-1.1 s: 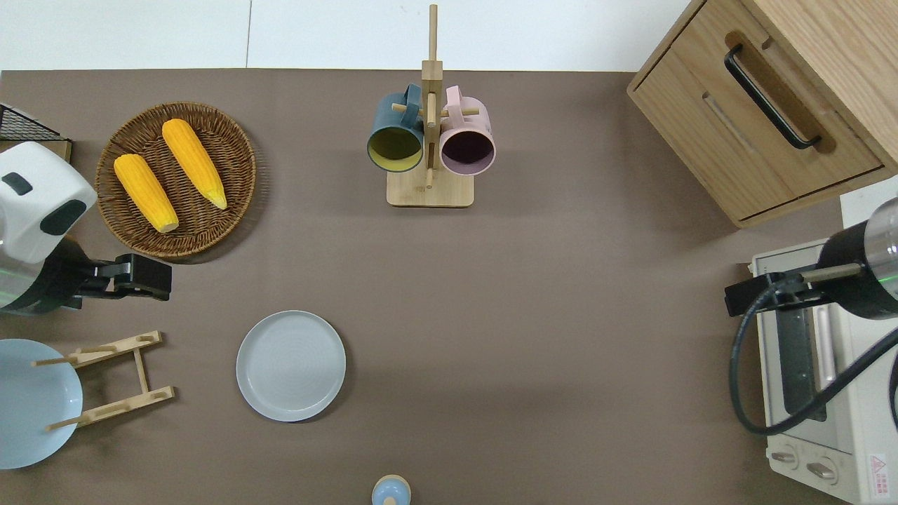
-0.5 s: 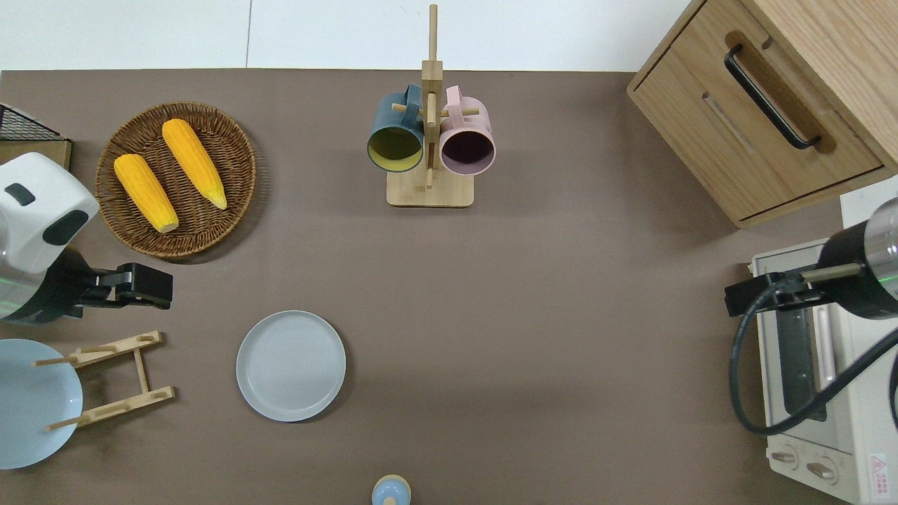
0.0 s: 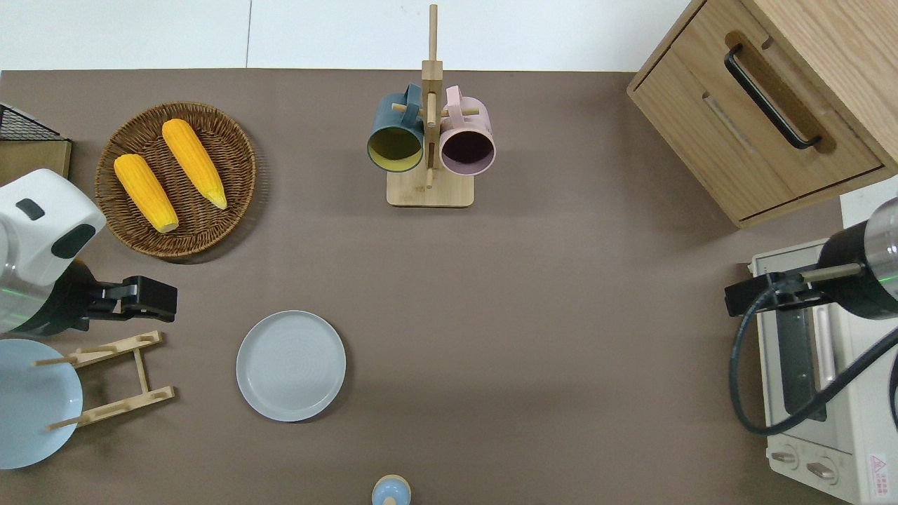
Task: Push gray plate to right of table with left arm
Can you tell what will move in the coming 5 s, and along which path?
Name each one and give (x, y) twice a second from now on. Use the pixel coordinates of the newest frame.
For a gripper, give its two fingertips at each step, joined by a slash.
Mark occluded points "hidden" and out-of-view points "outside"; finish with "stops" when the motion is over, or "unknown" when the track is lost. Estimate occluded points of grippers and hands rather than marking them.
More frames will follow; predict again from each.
gray plate: (290, 366) (290, 366) (290, 366) (290, 366) (290, 366) (290, 366) (286, 363) (295, 363) (338, 363) (381, 362) (424, 366)
robot's left gripper: (170, 314)/(90, 324) (183, 329)/(109, 339) (218, 360)/(155, 369) (242, 369)/(188, 377) (254, 367)/(203, 375) (246, 367)/(226, 371) (237, 368)/(236, 368) (237, 368)/(236, 368) (270, 363)/(269, 364) (328, 368)/(328, 369) (380, 391)/(379, 392)

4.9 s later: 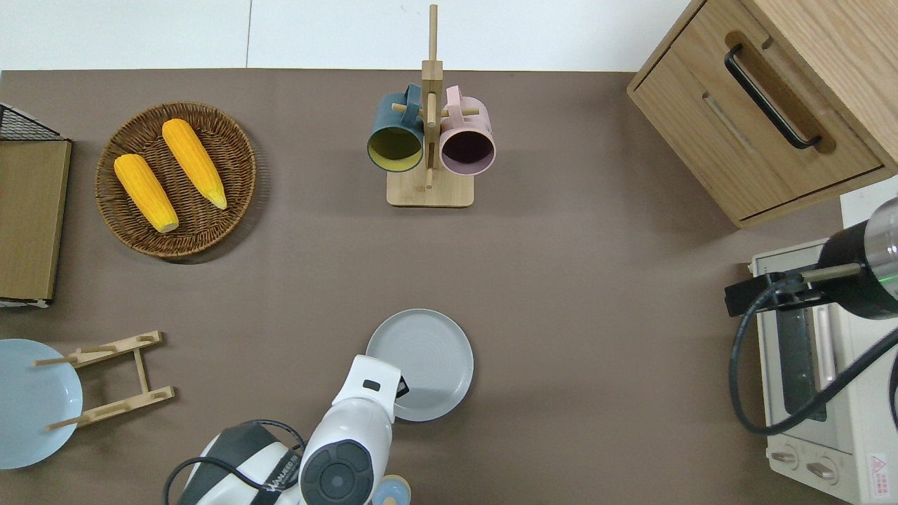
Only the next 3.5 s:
gray plate: (420, 365) (452, 373) (477, 373) stops
robot's left gripper: (374, 388)/(373, 389) (407, 397)/(407, 398) (431, 396)/(431, 396) (447, 387)/(425, 399) (458, 379)/(412, 400) (407, 356)/(352, 371) (308, 331)/(237, 343) (205, 330)/(126, 345)

